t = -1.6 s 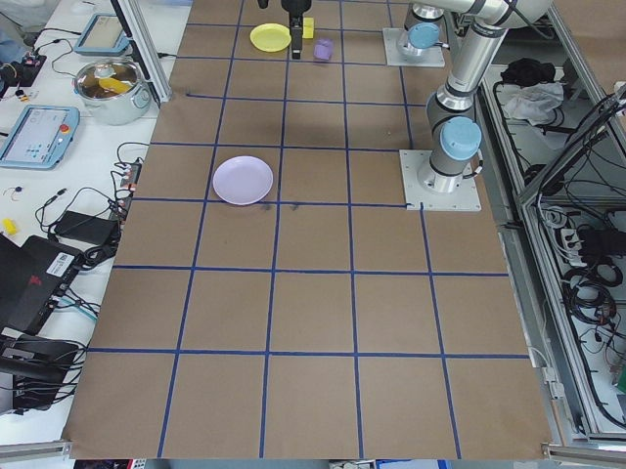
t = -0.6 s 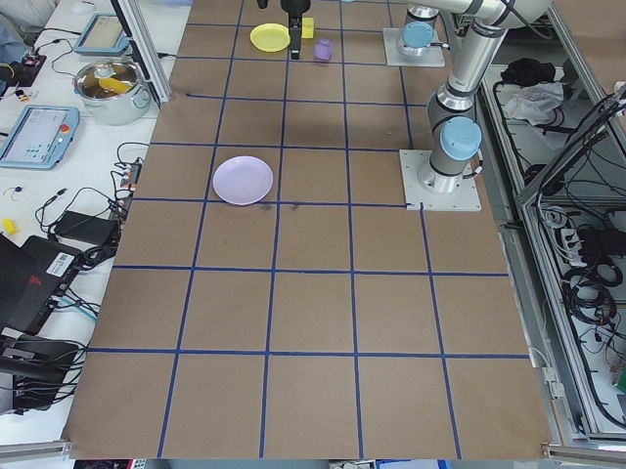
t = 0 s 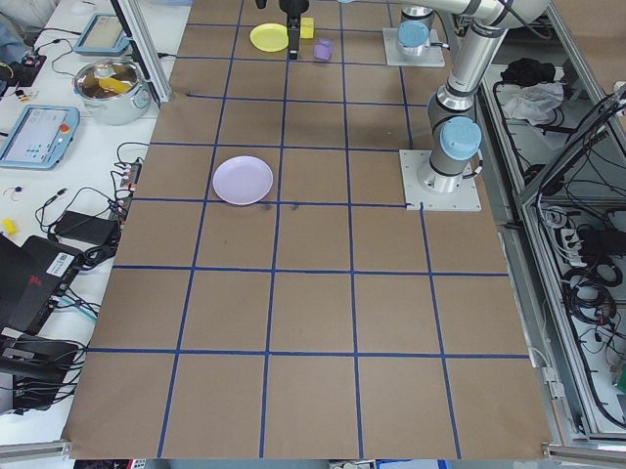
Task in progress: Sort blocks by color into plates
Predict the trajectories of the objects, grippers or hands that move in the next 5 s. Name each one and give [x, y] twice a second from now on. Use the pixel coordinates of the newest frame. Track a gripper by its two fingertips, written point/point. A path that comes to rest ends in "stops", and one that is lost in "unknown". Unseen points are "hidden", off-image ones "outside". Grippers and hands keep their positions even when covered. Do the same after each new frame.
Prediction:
yellow block: [307, 28] [307, 28] [307, 28] hidden hidden hidden hidden [273, 19] [270, 30] stops
right gripper: outside outside [303, 27]/[311, 27] outside outside outside outside [268, 18]/[273, 13] [268, 28]/[270, 23] [283, 35]/[286, 28] [299, 41]/[304, 31]

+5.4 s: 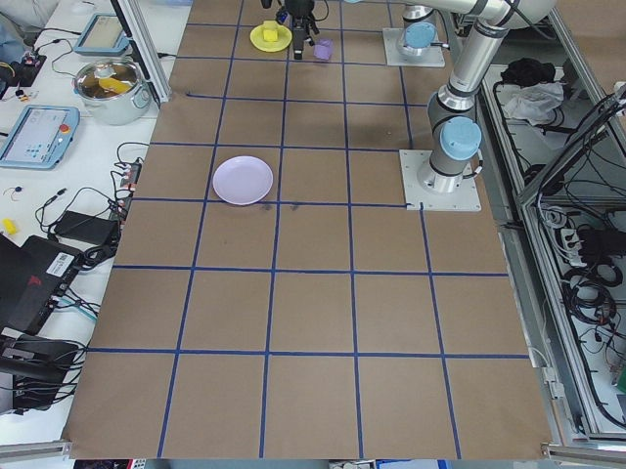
purple block: [323, 49] [323, 49] [320, 48] [310, 43] [305, 55] [303, 80] [301, 95] [299, 108] [297, 119] stops
left gripper: [298, 60]/[298, 51] [298, 60]/[298, 51] [298, 60]/[298, 51] [298, 60]/[298, 51] [298, 60]/[298, 51] [297, 60]/[297, 51] [297, 59]/[297, 50] [297, 59]/[297, 50] [295, 60]/[295, 52] [280, 71]/[282, 63] [269, 82]/[273, 75]
right gripper: [312, 46]/[318, 34] [319, 48]/[322, 39] [320, 49]/[323, 42] [308, 44]/[313, 41] [303, 56]/[309, 53] [303, 80]/[310, 75] [302, 85]/[310, 78] [301, 86]/[311, 78] [299, 87]/[311, 77] outside outside

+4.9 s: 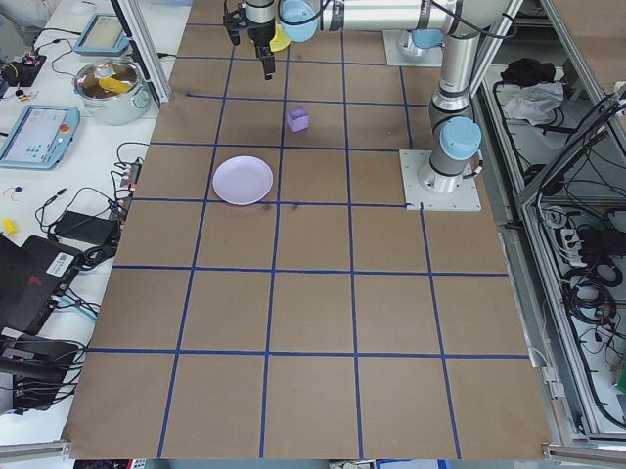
purple block: [297, 119] [297, 119] [297, 119] [297, 119] [297, 119] [297, 119] [297, 119] [297, 119] [297, 119] [293, 120] [280, 124]
left gripper: [268, 79]/[272, 72] [273, 93]/[278, 87] [279, 106]/[284, 100] [286, 115]/[290, 109] [292, 124]/[296, 117] [292, 125]/[296, 118] [293, 125]/[296, 118] [294, 123]/[296, 116] [293, 121]/[295, 115] [288, 122]/[289, 117] [272, 125]/[274, 120]

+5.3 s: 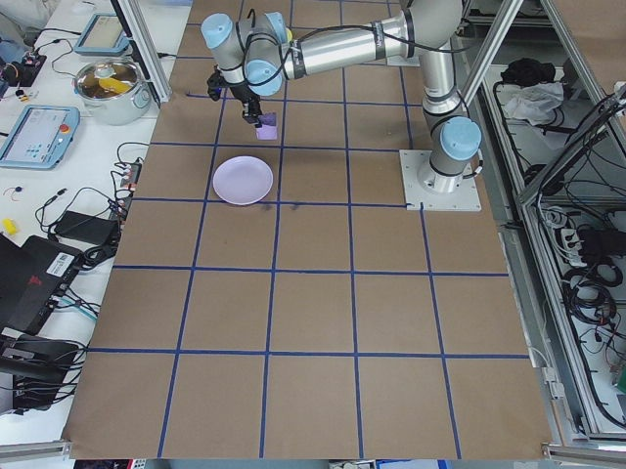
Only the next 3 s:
purple block: [266, 126] [256, 149] [248, 166] [243, 170] stops
left gripper: [258, 127]/[260, 121] [247, 150]/[250, 144] [239, 167]/[242, 161] [237, 171]/[239, 165] [241, 160]/[243, 153] [259, 115]/[261, 107] [277, 70]/[278, 62]

